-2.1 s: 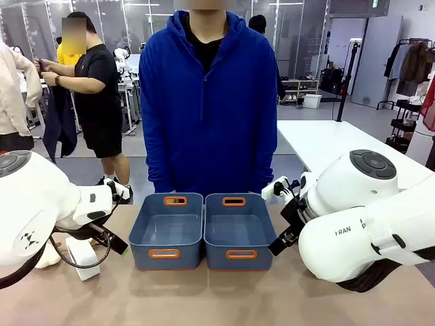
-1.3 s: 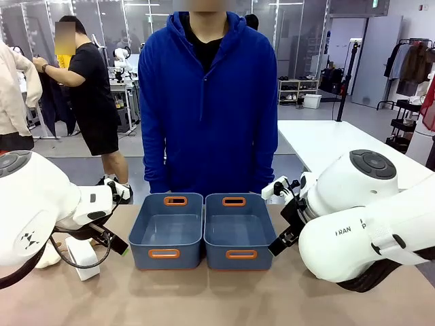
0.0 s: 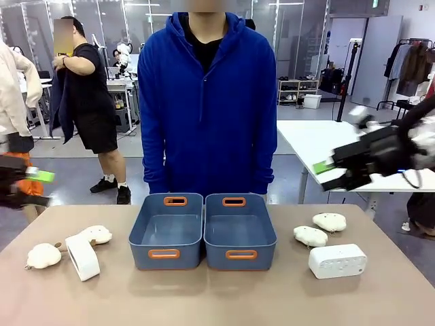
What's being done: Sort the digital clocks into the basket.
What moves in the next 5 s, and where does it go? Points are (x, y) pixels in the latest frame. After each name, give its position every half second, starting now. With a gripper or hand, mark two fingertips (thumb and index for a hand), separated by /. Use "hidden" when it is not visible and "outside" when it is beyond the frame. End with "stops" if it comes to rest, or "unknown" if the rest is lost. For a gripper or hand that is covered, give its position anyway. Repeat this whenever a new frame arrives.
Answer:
white cloud plush toy: (94, 236) (94, 236) (94, 236) (104, 222) (120, 199) (151, 211) (177, 231) stops
white cloud plush toy: (330, 221) (330, 221) (330, 221) (330, 221) (330, 221) (330, 221) (330, 221) (330, 221) (330, 221) (319, 215) (305, 207)
hand on the left: outside (165, 202)/(158, 208) (132, 206)/(118, 214) (123, 206)/(106, 215) (131, 189)/(115, 198) (159, 200)/(148, 209) (196, 193)/(192, 199) outside outside outside outside
hand on the right: (254, 205)/(258, 211) (252, 204)/(258, 210) (250, 202)/(256, 208) (251, 202)/(256, 208) (254, 202)/(260, 207) (262, 202)/(267, 205) (264, 197)/(268, 200) (264, 195)/(267, 199) (269, 199)/(273, 202) (273, 198)/(278, 202) (275, 195)/(282, 202)
robot's left gripper: (54, 181)/(52, 201) outside outside outside stops
robot's right gripper: (322, 189)/(314, 171) (410, 189)/(409, 162) (433, 208)/(430, 180) (434, 202)/(432, 173) (434, 202)/(433, 173) (434, 202)/(433, 173) (434, 202)/(433, 173) (404, 190)/(395, 177) (348, 194)/(344, 209) (333, 221)/(347, 250) (333, 237)/(348, 265)

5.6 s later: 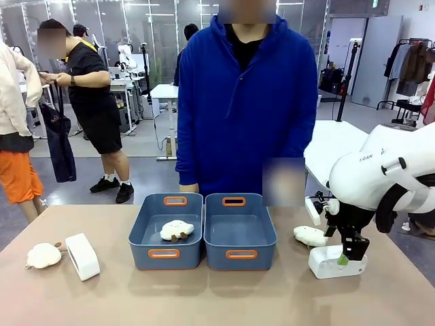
white digital clock: (338, 261) (338, 261) (338, 261) (339, 262) (341, 261) (340, 228) (304, 210) (245, 215) (240, 230) (243, 243) (242, 249)
white cloud plush toy: (288, 197) (226, 206) (180, 214) (188, 216) stops
white cloud plush toy: (44, 255) (44, 255) (44, 255) (44, 255) (44, 255) (44, 255) (44, 255) (44, 255) (44, 255) (44, 255) (81, 225)
hand on the left: (196, 200)/(191, 206) (181, 201)/(175, 207) (169, 202)/(162, 208) outside outside outside outside (151, 192)/(143, 196) (90, 216)/(77, 223) (46, 247)/(26, 258) (85, 218)/(64, 229)
hand on the right: (279, 192)/(286, 201) (221, 195)/(223, 203) (179, 188)/(178, 197) (231, 181)/(232, 187) (257, 185)/(259, 189) (264, 192)/(265, 196) (268, 199)/(271, 203) (268, 201)/(272, 205) outside outside outside
robot's right gripper: (329, 239)/(343, 265) (329, 236)/(342, 263) (330, 245)/(343, 271) (332, 269)/(337, 279) (335, 272)/(335, 272) (334, 235)/(339, 248) (293, 200)/(293, 212) (238, 217)/(235, 230) (233, 227)/(230, 239) (239, 232)/(238, 252) (243, 224)/(242, 244)

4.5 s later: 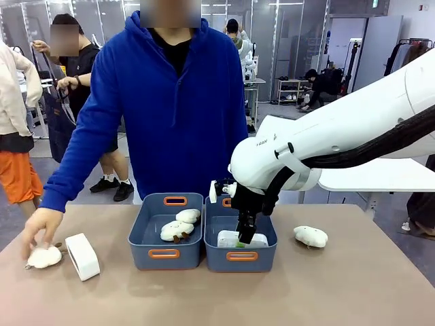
white cloud plush toy: (44, 255) (81, 225) (133, 200) (162, 211) (160, 216) stops
hand on the left: (46, 247)/(26, 258) (85, 218)/(64, 229) (136, 194)/(120, 201) (164, 205)/(152, 209) (151, 195)/(142, 198) (156, 191)/(150, 195) outside outside outside (191, 195)/(185, 202) (187, 194)/(181, 200)
hand on the right: outside outside outside outside (272, 202)/(276, 205) (264, 200)/(270, 204) (258, 198)/(264, 203) (259, 198)/(266, 204) (263, 197)/(268, 202) (278, 202)/(284, 208) (302, 221)/(315, 231)
robot's left gripper: outside outside outside outside outside outside outside outside (29, 179)/(12, 209) (73, 215)/(43, 239) (94, 233)/(61, 250)
robot's right gripper: (239, 232)/(238, 252) (243, 224)/(242, 244) (240, 225)/(239, 246) (240, 225)/(239, 246) (241, 220)/(239, 239) (279, 186)/(273, 192) (348, 202)/(345, 184) (367, 210)/(364, 186) (364, 208)/(361, 185) stops

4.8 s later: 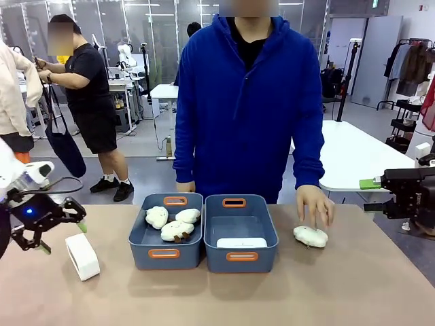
white digital clock: (82, 257) (82, 257) (82, 258) (81, 246) (77, 209) (113, 195) (165, 193) (212, 191) (222, 193) (225, 206) (233, 225)
white cloud plush toy: (311, 236) (311, 234) (210, 200) (178, 214) (175, 217) (173, 216) (173, 216) (173, 216) hidden hidden hidden
hand on the left: (192, 194)/(187, 200) (178, 193)/(173, 198) (162, 194)/(157, 199) (155, 194)/(149, 200) (153, 201)/(146, 207) outside outside outside outside outside outside
hand on the right: (302, 220)/(314, 229) (303, 223)/(316, 235) (214, 188)/(211, 197) (184, 200)/(179, 209) (186, 192)/(179, 199) (235, 176)/(239, 179) outside outside (270, 203)/(275, 208) (262, 205)/(268, 211) (262, 207)/(267, 213)
robot's left gripper: (85, 231)/(52, 250) (99, 242)/(66, 256) (88, 255)/(78, 259) (93, 245)/(76, 252) (94, 196)/(82, 203) (124, 186)/(119, 190) (178, 188)/(170, 189) (228, 177)/(216, 176) (234, 189)/(222, 189) (236, 194)/(216, 195) (235, 198)/(213, 199)

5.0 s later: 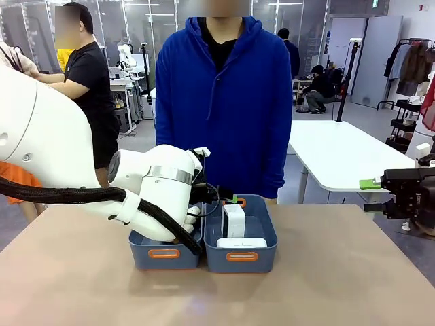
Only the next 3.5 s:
robot's left gripper: (235, 198)/(213, 199) (235, 199)/(213, 200) (235, 199)/(213, 200) (235, 200)/(213, 200) (196, 187)/(182, 194) (128, 170)/(127, 187) (56, 178)/(60, 200) (29, 179)/(32, 203)

